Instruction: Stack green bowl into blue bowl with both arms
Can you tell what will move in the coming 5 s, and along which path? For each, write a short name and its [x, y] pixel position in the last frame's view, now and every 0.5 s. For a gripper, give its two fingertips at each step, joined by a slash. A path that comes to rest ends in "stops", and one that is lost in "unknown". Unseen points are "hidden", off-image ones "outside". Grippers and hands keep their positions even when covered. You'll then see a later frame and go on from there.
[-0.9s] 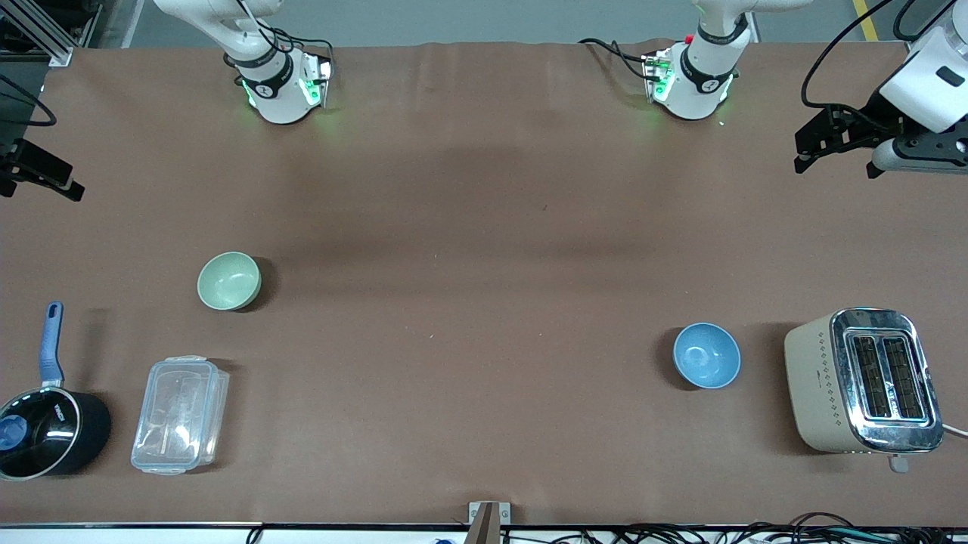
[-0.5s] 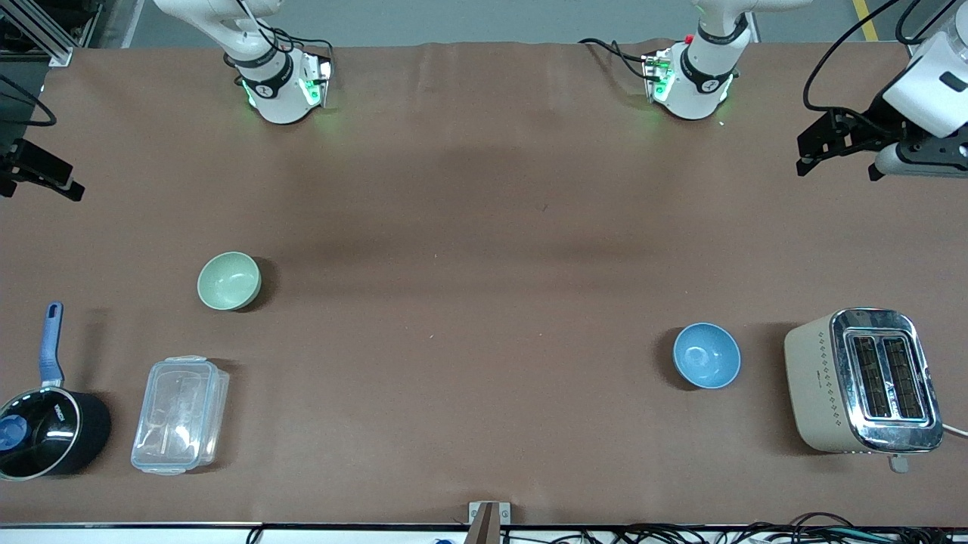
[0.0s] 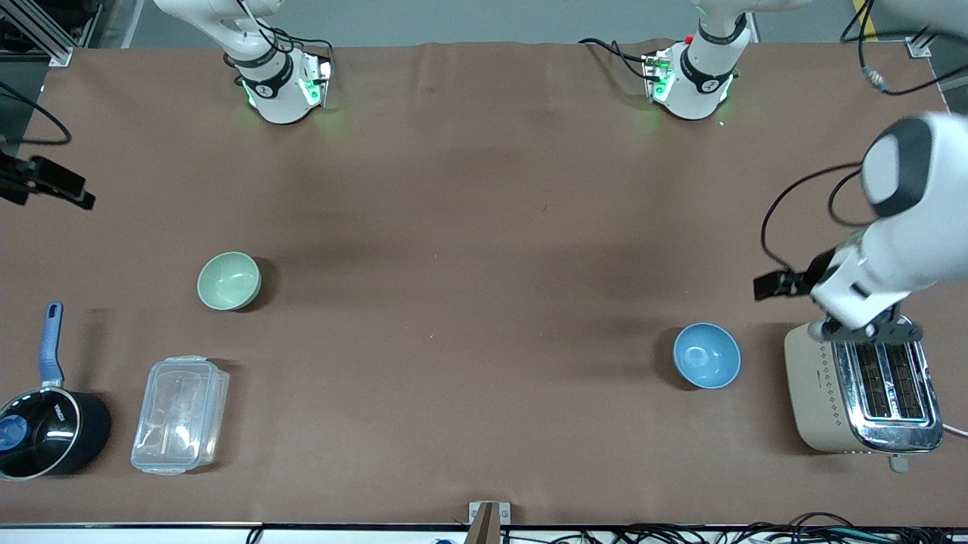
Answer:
green bowl: [228, 281] [228, 281] [228, 281] [228, 281] [236, 274] [245, 266] [314, 256] [421, 262] [454, 270] [458, 274] [459, 277]
blue bowl: [706, 355] [706, 355] [706, 355] [696, 363] [613, 335] [519, 302] [459, 282] [458, 283] [458, 283] hidden hidden
robot's left gripper: [759, 295]/[812, 296] [726, 352]/[772, 350] [716, 363]/[746, 361] [723, 362]/[726, 362] [614, 329]/[616, 329] [499, 278]/[501, 277] [481, 286]/[494, 284] [559, 326]/[606, 314] [746, 299]/[810, 291] [830, 249]/[900, 250] [823, 201]/[892, 204]
robot's right gripper: [28, 199]/[89, 203] [122, 270]/[168, 270] [176, 282]/[216, 283] [195, 286]/[218, 287] [202, 283]/[206, 283] [181, 264]/[184, 265] [286, 252]/[289, 253] [398, 253]/[400, 253] [430, 263]/[432, 264] stops

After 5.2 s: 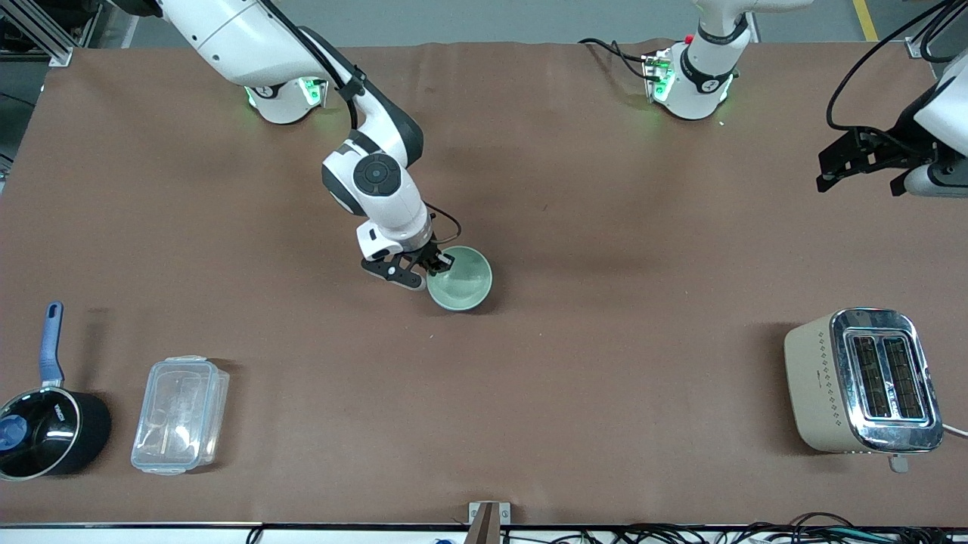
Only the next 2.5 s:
robot's left gripper: [821, 188]/[889, 191] [825, 175]/[893, 178] [826, 176]/[893, 178] [822, 184]/[889, 186] [820, 185]/[887, 188] [799, 205]/[864, 210]
robot's right gripper: [433, 271]/[435, 272] [434, 274]/[436, 275] [431, 274]/[437, 276] [401, 263]/[434, 276] [285, 250]/[330, 271] [119, 204]/[174, 224]

